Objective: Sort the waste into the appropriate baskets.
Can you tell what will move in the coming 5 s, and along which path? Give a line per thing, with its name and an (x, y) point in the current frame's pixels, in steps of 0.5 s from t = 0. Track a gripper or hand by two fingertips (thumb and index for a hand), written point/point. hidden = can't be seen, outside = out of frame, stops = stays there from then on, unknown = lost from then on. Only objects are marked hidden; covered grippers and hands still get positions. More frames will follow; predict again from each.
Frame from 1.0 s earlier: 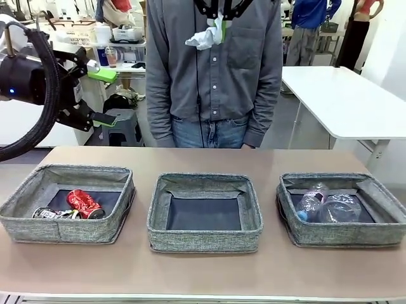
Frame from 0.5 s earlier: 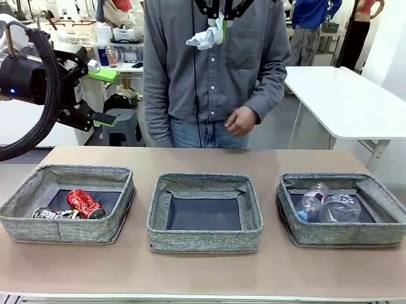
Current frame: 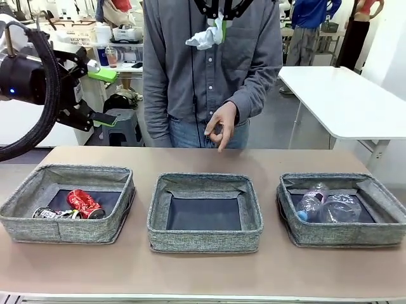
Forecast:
crumpled white tissue: (208, 35) (209, 35) (208, 38) (205, 83) (214, 151) (222, 179) (224, 178) (221, 177) (219, 179) (217, 183) (216, 187)
person's hand: (206, 134)/(219, 151) (201, 135)/(218, 159) stops
robot's right gripper: (219, 42)/(216, 42) (219, 42)/(216, 42) (219, 43)/(216, 43) (212, 84)/(209, 84) (221, 167)/(218, 166) (230, 184)/(227, 184) (235, 180)/(223, 180) (239, 179)/(220, 178) (245, 175)/(212, 171) (230, 173)/(200, 161) (255, 177)/(221, 172)

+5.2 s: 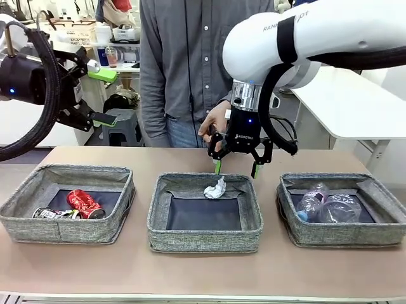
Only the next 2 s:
person's hand: (199, 134)/(216, 160) (217, 145)/(227, 161) (231, 154)/(235, 163) (228, 154)/(232, 163) (224, 153)/(228, 161)
robot's right gripper: (251, 177)/(217, 172) (243, 145)/(215, 125) (276, 133)/(264, 97) (273, 134)/(260, 98) (274, 133)/(261, 98)

